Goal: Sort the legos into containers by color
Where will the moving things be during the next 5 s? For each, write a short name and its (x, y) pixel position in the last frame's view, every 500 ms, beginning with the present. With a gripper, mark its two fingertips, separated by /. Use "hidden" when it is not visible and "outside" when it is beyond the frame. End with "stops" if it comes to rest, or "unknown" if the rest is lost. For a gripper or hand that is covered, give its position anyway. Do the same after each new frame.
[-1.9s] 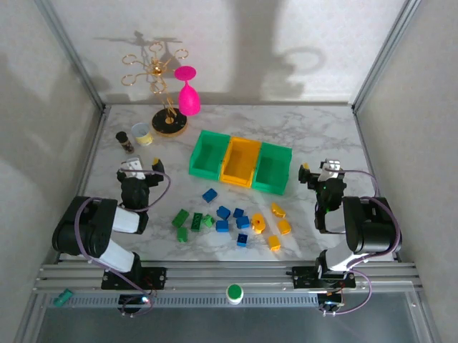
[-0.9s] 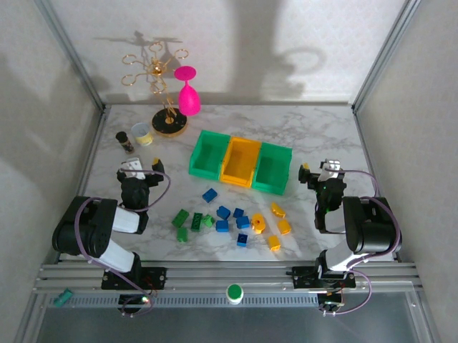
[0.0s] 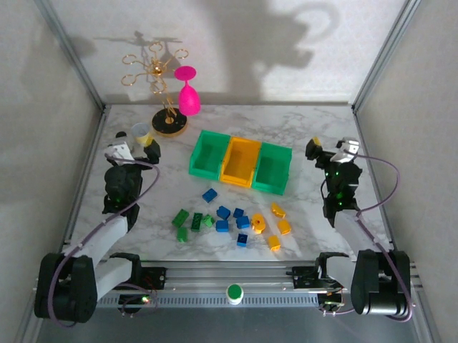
robot's left gripper: (123, 142)/(149, 138) (117, 149)/(136, 135) (166, 159)/(186, 153) (190, 176)/(211, 175) (190, 181)/(211, 181) (189, 180)/(209, 180) (189, 180)/(209, 180) (189, 180)/(209, 180) (189, 179)/(209, 180) (195, 162)/(216, 161) (199, 157)/(220, 156)
robot's right gripper: (316, 139)/(341, 144) (317, 149)/(338, 160) (286, 167)/(309, 176) (260, 199)/(283, 202) (253, 221)/(271, 219) (252, 224)/(266, 222) (250, 225)/(264, 223) (252, 226)/(264, 224) (253, 218)/(263, 216) (263, 175)/(273, 176) (265, 162)/(274, 164)

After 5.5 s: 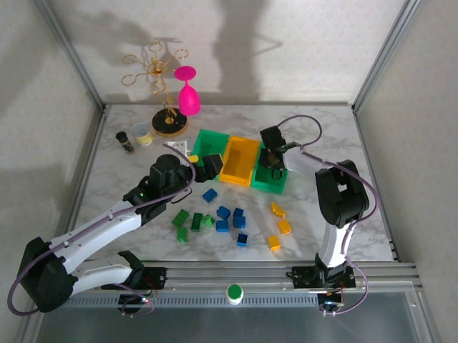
green and orange three-bin tray: (240, 161) (238, 161) (239, 166) (243, 170) (246, 174) (249, 175) (251, 168) (252, 160) (253, 157) (254, 154) (254, 153)
round yellow lego: (270, 158) (268, 162) (270, 165) (273, 169) (276, 173) (279, 174) (281, 166) (282, 159) (283, 155) (284, 151) (284, 150)
robot's left gripper: (198, 157)/(219, 156) (197, 157)/(219, 156) (195, 157)/(216, 156) (195, 161)/(216, 160) (186, 172)/(209, 169) (194, 171)/(208, 170) (199, 169)/(202, 169) (203, 154)/(206, 154) (207, 151)/(210, 151) (200, 150)/(214, 150) (191, 144)/(210, 142)
robot's right gripper: (266, 161)/(275, 162) (262, 158)/(275, 160) (265, 156)/(280, 158) (258, 158)/(272, 160) (262, 153)/(279, 157) (273, 174)/(292, 179) (273, 188)/(294, 193) (273, 201)/(292, 206) (270, 208)/(288, 212) (261, 214)/(276, 215) (263, 211)/(274, 212)

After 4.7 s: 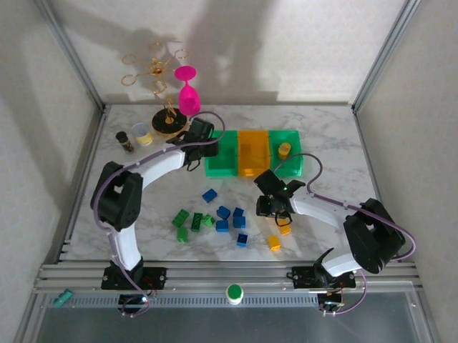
robot's left gripper: (195, 146)/(212, 146) (189, 147)/(209, 144) (187, 151)/(211, 148) (190, 154)/(214, 151) (206, 159)/(229, 156) (211, 162)/(234, 160) (210, 162)/(233, 159) (210, 159)/(233, 157) (211, 171)/(234, 171) (210, 182)/(233, 183) (208, 182)/(232, 182)
robot's right gripper: (262, 211)/(274, 213) (263, 211)/(275, 212) (266, 207)/(272, 208) (266, 196)/(271, 196) (281, 157)/(286, 158) (283, 148)/(288, 149) (279, 148)/(286, 149) (278, 141)/(288, 143) (276, 179)/(291, 182) (276, 217)/(294, 221) (278, 223)/(289, 226)

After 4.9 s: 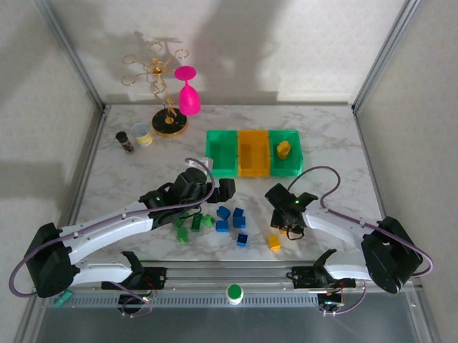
square yellow lego: (284, 227) (281, 233) (280, 234) (279, 230) (281, 203) (290, 164) (288, 158) (287, 152) (286, 149) hidden (286, 149)
robot's left gripper: (208, 182)/(232, 182) (208, 182)/(231, 182) (207, 181)/(231, 182) (206, 182)/(230, 183) (209, 176)/(233, 177) (213, 163)/(237, 163) (212, 163)/(236, 162) (210, 162)/(235, 160) (209, 160)/(233, 158) (204, 173)/(227, 174) (207, 189)/(230, 192)
robot's right gripper: (278, 223)/(291, 226) (279, 223)/(289, 226) (275, 227)/(288, 230) (278, 228)/(286, 230) (281, 195)/(289, 197) (289, 154)/(297, 156) (286, 147)/(293, 149) (282, 141)/(291, 143) (282, 134)/(295, 137) (268, 180)/(285, 182) (264, 227)/(283, 229)

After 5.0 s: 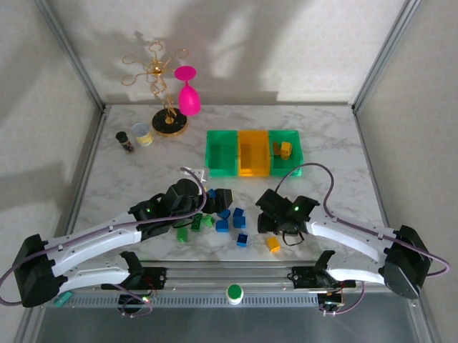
square yellow lego: (273, 244) (273, 244) (273, 244) hidden hidden hidden hidden (289, 162) stops
robot's left gripper: (207, 189)/(229, 192) (205, 189)/(229, 192) (203, 190)/(227, 192) (204, 187)/(227, 189) (208, 175)/(232, 175) (207, 166)/(231, 165) (204, 165)/(229, 163) (200, 164)/(224, 162) (194, 179)/(217, 178) (190, 184)/(212, 181) (188, 184)/(211, 181)
robot's right gripper: (264, 227)/(283, 228) (266, 245)/(281, 246) (269, 245)/(278, 246) (266, 210)/(275, 212) (286, 164)/(295, 167) (283, 154)/(291, 156) (280, 155)/(291, 157) (268, 152)/(282, 154) (247, 191)/(263, 190) (235, 218)/(253, 217) (232, 220)/(248, 219)

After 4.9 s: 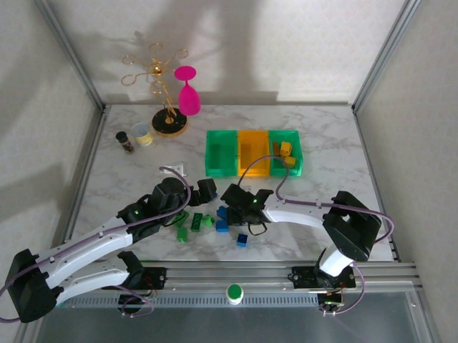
green and orange three-bin tray: (254, 153) (254, 153) (254, 153) (254, 153) (254, 153) (254, 153) (254, 153) (255, 156) (256, 162) (258, 167) (258, 167)
square blue lego: hidden hidden hidden hidden hidden hidden (251, 150) hidden hidden hidden (252, 165)
rectangular blue lego: (210, 195) (210, 195) (210, 195) (210, 195) (210, 195) (210, 195) (210, 195) (206, 198) (199, 203) (192, 207) (192, 207)
robot's left gripper: (188, 184)/(211, 181) (187, 184)/(210, 181) (187, 184)/(210, 181) (188, 180)/(211, 177) (193, 163)/(217, 158) (193, 156)/(217, 151) (190, 156)/(213, 150) (188, 156)/(211, 150) (185, 159)/(208, 153) (181, 173)/(203, 168) (176, 181)/(199, 176)
robot's right gripper: (232, 219)/(248, 218) (231, 222)/(246, 221) (235, 221)/(246, 221) (236, 207)/(246, 207) (249, 159)/(259, 160) (249, 149)/(259, 150) (247, 148)/(257, 149) (248, 146)/(260, 146) (244, 141)/(258, 142) (240, 168)/(257, 167) (232, 219)/(252, 217)

